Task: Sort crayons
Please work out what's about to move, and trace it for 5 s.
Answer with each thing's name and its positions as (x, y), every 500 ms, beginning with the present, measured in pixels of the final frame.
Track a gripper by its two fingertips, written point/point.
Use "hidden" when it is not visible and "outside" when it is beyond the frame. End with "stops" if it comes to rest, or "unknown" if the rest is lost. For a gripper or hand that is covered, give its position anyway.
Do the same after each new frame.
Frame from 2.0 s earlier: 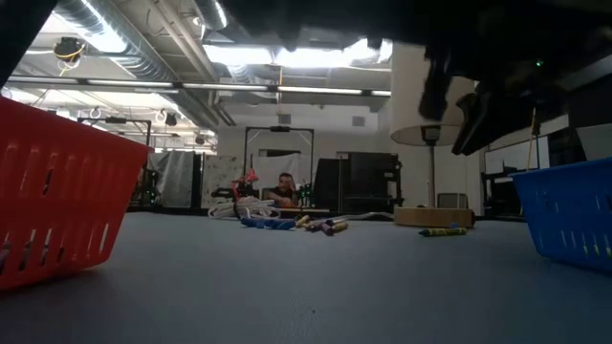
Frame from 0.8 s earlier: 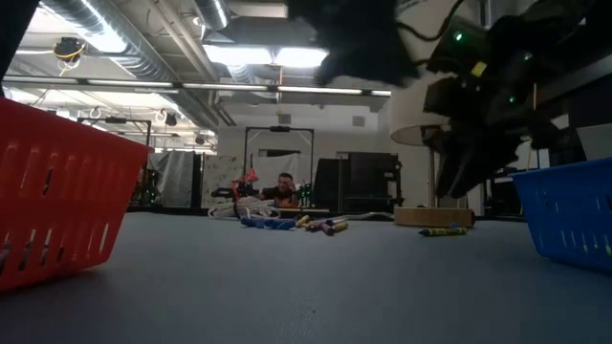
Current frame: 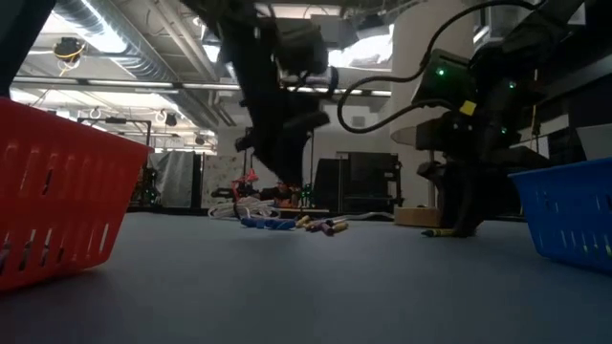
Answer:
green crayon: (447, 232) (450, 232) (447, 187) hidden hidden hidden hidden hidden hidden hidden hidden
yellow crayon: (302, 222) (302, 222) (302, 222) (302, 222) (302, 222) (302, 222) (302, 222) (304, 221) (271, 186) (181, 102) hidden
robot's left gripper: (292, 186)/(298, 185) (285, 205)/(292, 204) (290, 210)/(297, 209) (296, 208)/(303, 206) (296, 208)/(304, 207) (296, 206)/(303, 205) (300, 221)/(308, 220) (299, 226)/(304, 226) (301, 218)/(302, 218) (224, 125)/(224, 124) outside
robot's right gripper: (459, 240)/(443, 237) (453, 238)/(452, 238) (451, 186)/(450, 187) (560, 124)/(555, 126) outside outside outside outside outside/(600, 116) (433, 108)/(407, 111) (347, 168)/(335, 168)

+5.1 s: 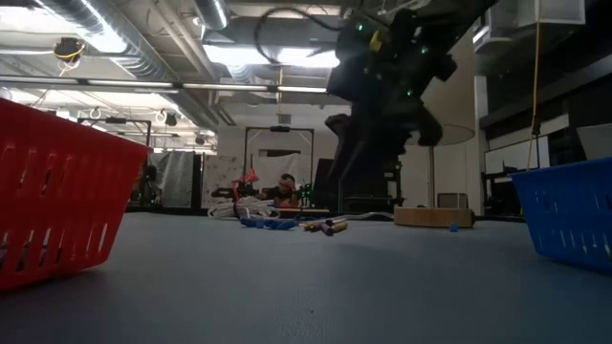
yellow crayon: (338, 227) (338, 227) (344, 228) (345, 223) (329, 195) (313, 167) (295, 141) (274, 124) (262, 115) stops
robot's left gripper: outside outside outside outside (59, 33)/(63, 16) (178, 58)/(183, 52) (227, 70)/(229, 69) (243, 87)/(244, 85) (240, 98)/(240, 94) (237, 100)/(237, 96) (231, 104)/(230, 100)
robot's right gripper: (342, 176)/(331, 174) (340, 185)/(331, 182) (345, 218)/(333, 213) (352, 232)/(342, 228) (352, 230)/(349, 229) (319, 174)/(318, 175) (285, 129)/(284, 131) (256, 93)/(255, 95) (247, 97)/(246, 99) (247, 97)/(246, 98) (248, 92)/(247, 94)

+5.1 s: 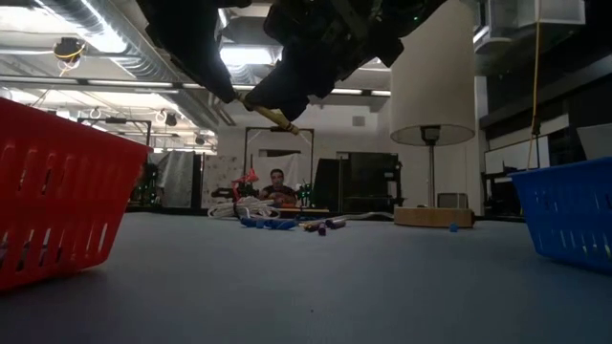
yellow crayon: (265, 112) (262, 107) (261, 109) (232, 108) hidden hidden hidden hidden hidden hidden hidden
robot's left gripper: (231, 104)/(230, 100) (231, 102)/(231, 100) (231, 102)/(231, 101) (225, 103)/(225, 103) outside outside outside outside outside outside (81, 96)/(82, 89)
robot's right gripper: (248, 91)/(247, 94) (243, 84)/(242, 87) (242, 90)/(241, 92) (243, 89)/(241, 96) (254, 101)/(250, 113) (266, 122)/(262, 132) (306, 172)/(307, 172) (333, 191)/(329, 186) (342, 221)/(333, 217) (351, 227)/(346, 225) (354, 228)/(353, 227)

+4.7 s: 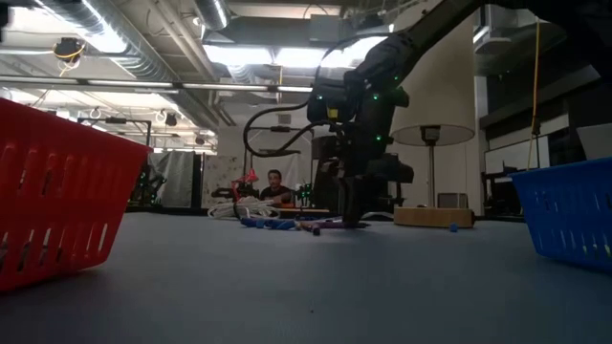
purple crayon: (342, 226) (352, 222) (328, 175) (260, 129) hidden hidden hidden hidden hidden hidden hidden
robot's left gripper: outside (121, 104)/(121, 100) (163, 123)/(162, 124) (161, 136)/(157, 139) (209, 151)/(207, 152) (234, 148)/(234, 148) (244, 145)/(244, 144) (279, 146)/(279, 145) (276, 190)/(276, 189) (273, 200)/(273, 200) (291, 204)/(291, 205)
robot's right gripper: (351, 226)/(350, 226) (357, 219)/(357, 219) (337, 173)/(336, 173) (274, 127)/(273, 128) outside outside outside outside (385, 9)/(370, 27) (395, 95)/(386, 105) (386, 100)/(379, 110)

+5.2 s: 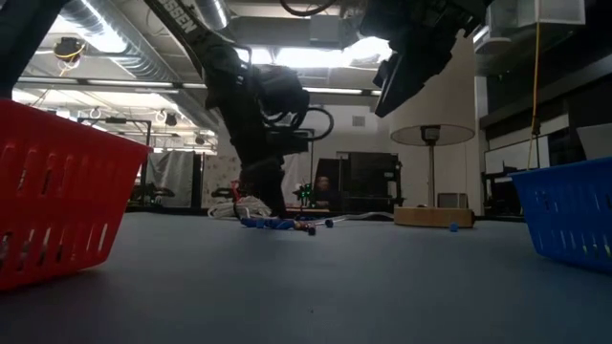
purple crayon: (279, 222) (273, 213) (267, 205) (261, 197) (182, 118) hidden hidden hidden hidden hidden hidden
robot's left gripper: (284, 214)/(284, 216) (276, 225)/(276, 227) (275, 229)/(275, 229) (274, 201)/(274, 201) (229, 125)/(229, 125) (70, 61)/(70, 60) outside outside outside stops
robot's right gripper: (386, 100)/(379, 109) (386, 100)/(379, 110) (386, 100)/(379, 110) (384, 106)/(378, 113) (375, 116)/(372, 122) (350, 121)/(350, 125) (307, 147)/(312, 149) (289, 174)/(299, 176) (291, 212)/(301, 213) (295, 217)/(305, 218) (299, 218)/(302, 218)

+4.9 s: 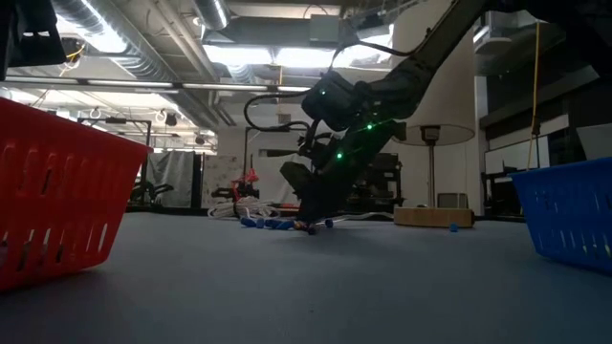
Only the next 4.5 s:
purple crayon: (303, 226) (291, 217) (259, 192) (208, 160) (155, 123) (104, 81) (45, 31) hidden hidden hidden
robot's left gripper: outside outside (63, 86)/(46, 52) (171, 20)/outside outside outside (229, 0)/outside outside (231, 0)/outside (255, 34)/(260, 19)
robot's right gripper: (298, 218)/(303, 218) (295, 212)/(298, 212) (264, 186)/(266, 187) (221, 153)/(223, 155) (193, 117)/(194, 121) (148, 86)/(151, 92) (117, 22)/(120, 31) outside outside/(39, 52) outside/(284, 13)

